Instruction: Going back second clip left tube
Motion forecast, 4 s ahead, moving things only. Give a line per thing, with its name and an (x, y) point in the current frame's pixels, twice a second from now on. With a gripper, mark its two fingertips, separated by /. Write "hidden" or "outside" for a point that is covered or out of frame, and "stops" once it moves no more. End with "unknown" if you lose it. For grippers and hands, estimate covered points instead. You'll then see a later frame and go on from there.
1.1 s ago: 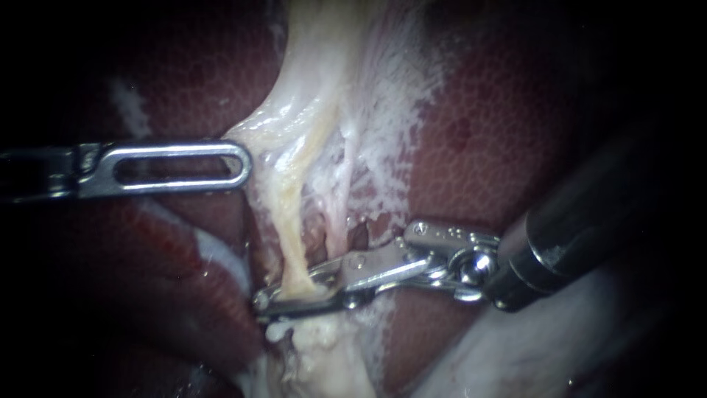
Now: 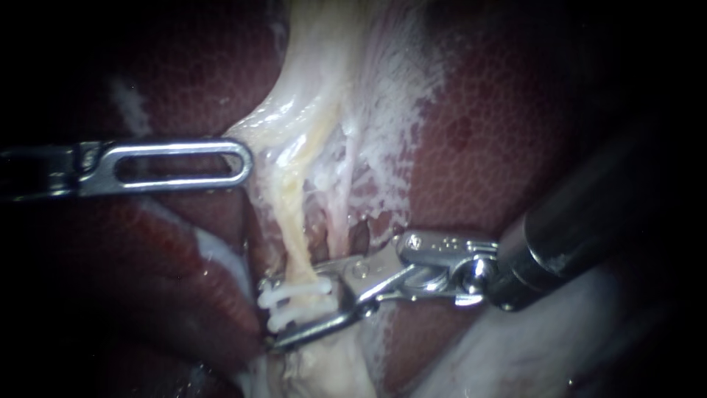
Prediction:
right gripper: (265, 277)/(270, 344) (264, 275)/(273, 342) (263, 272)/(277, 341) (271, 268)/(288, 335) (310, 250)/(327, 320) (372, 217)/(388, 292) (427, 184)/(443, 265) (438, 181)/(453, 263) (434, 186)/(450, 269)

